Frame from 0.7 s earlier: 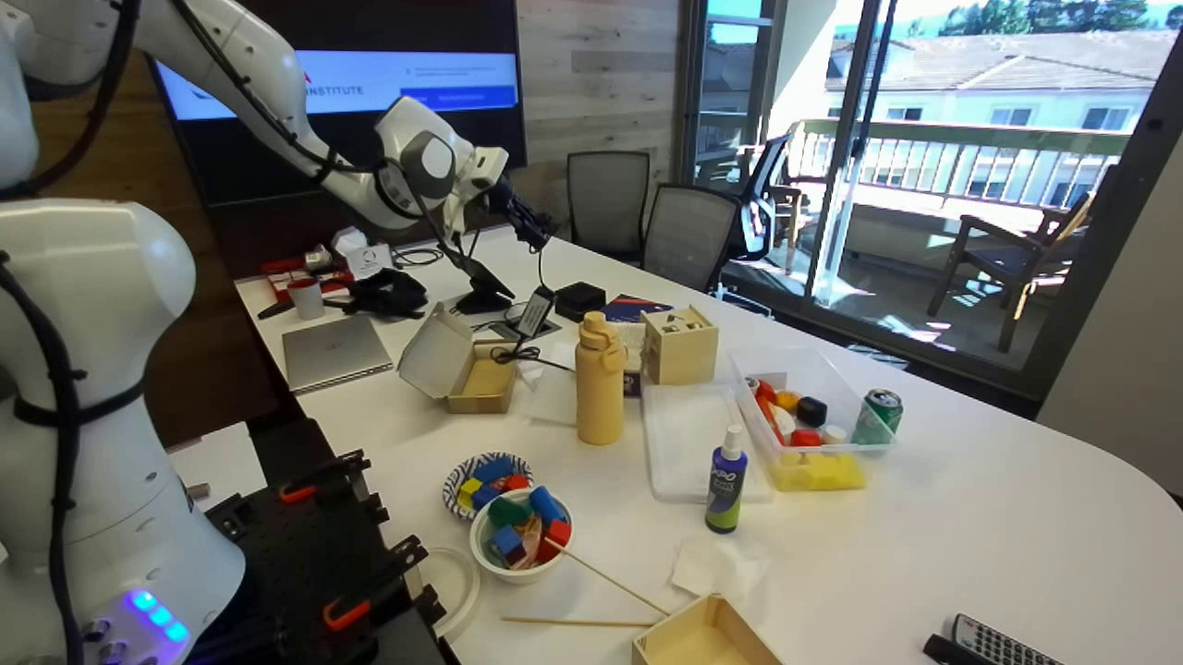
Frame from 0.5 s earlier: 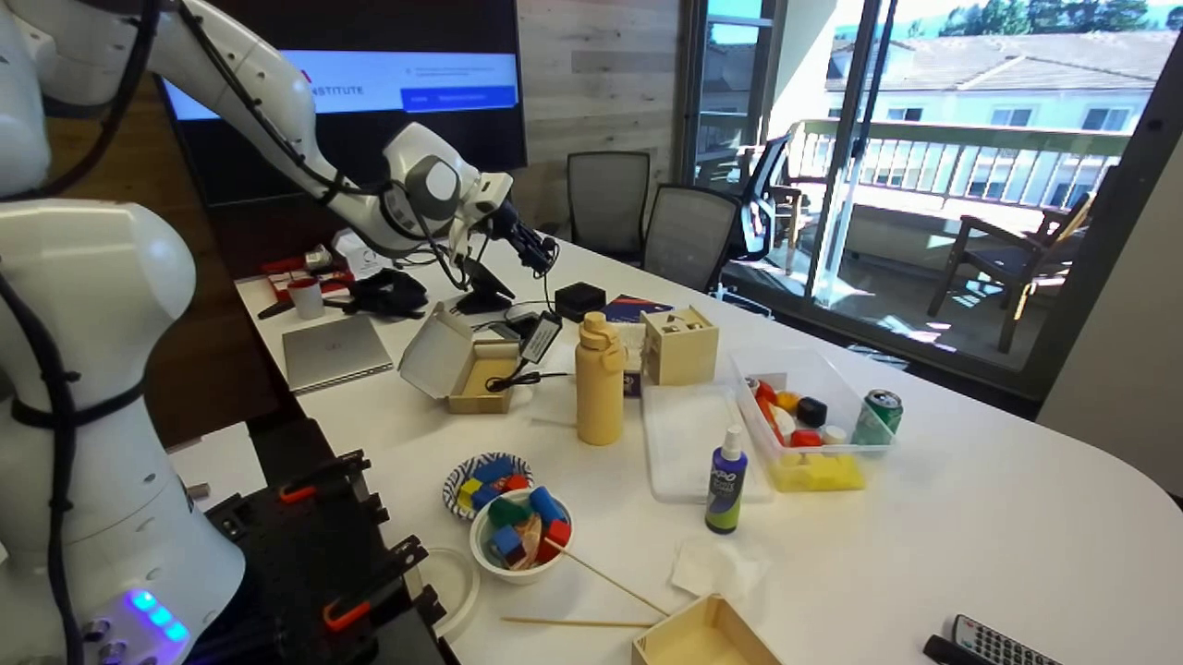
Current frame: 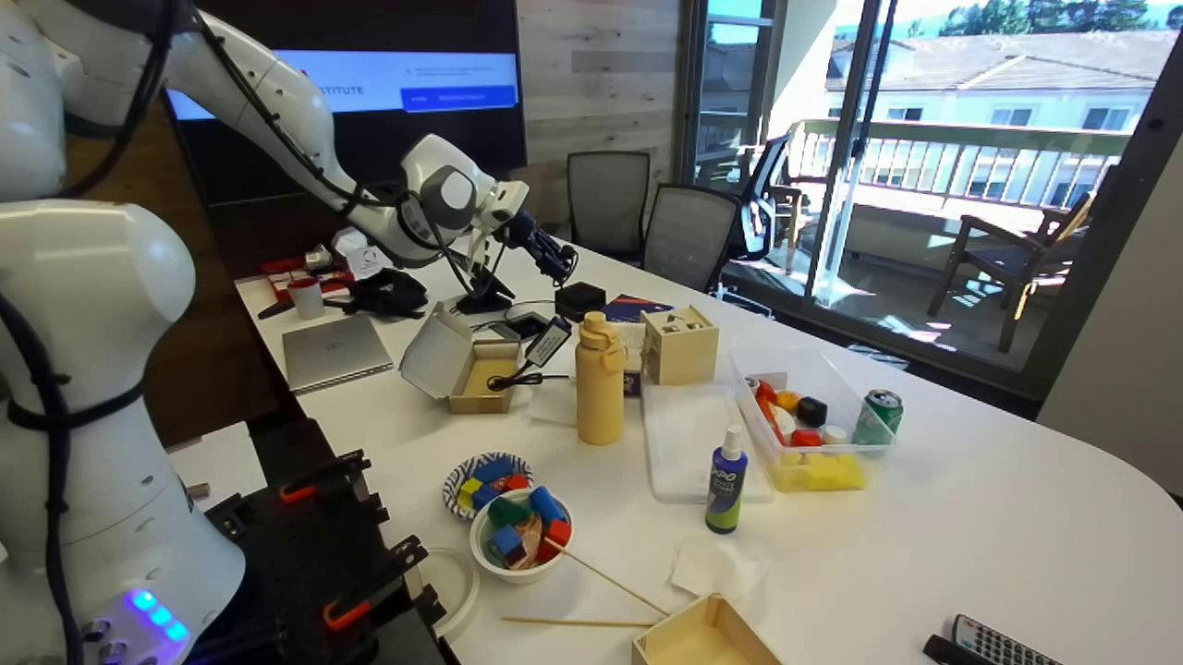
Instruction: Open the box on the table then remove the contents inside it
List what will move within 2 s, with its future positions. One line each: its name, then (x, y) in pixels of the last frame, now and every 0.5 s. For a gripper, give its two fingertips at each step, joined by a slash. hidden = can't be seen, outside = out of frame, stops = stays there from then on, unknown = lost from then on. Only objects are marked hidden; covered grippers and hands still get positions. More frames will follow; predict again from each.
black power adapter with cable: (543, 349) (554, 354) (557, 365) (557, 385) (556, 390)
gripper: (572, 268)/(572, 268) (584, 273)/(584, 273) (584, 291)/(584, 291) (580, 308)/(575, 305) (570, 290)/(557, 284)

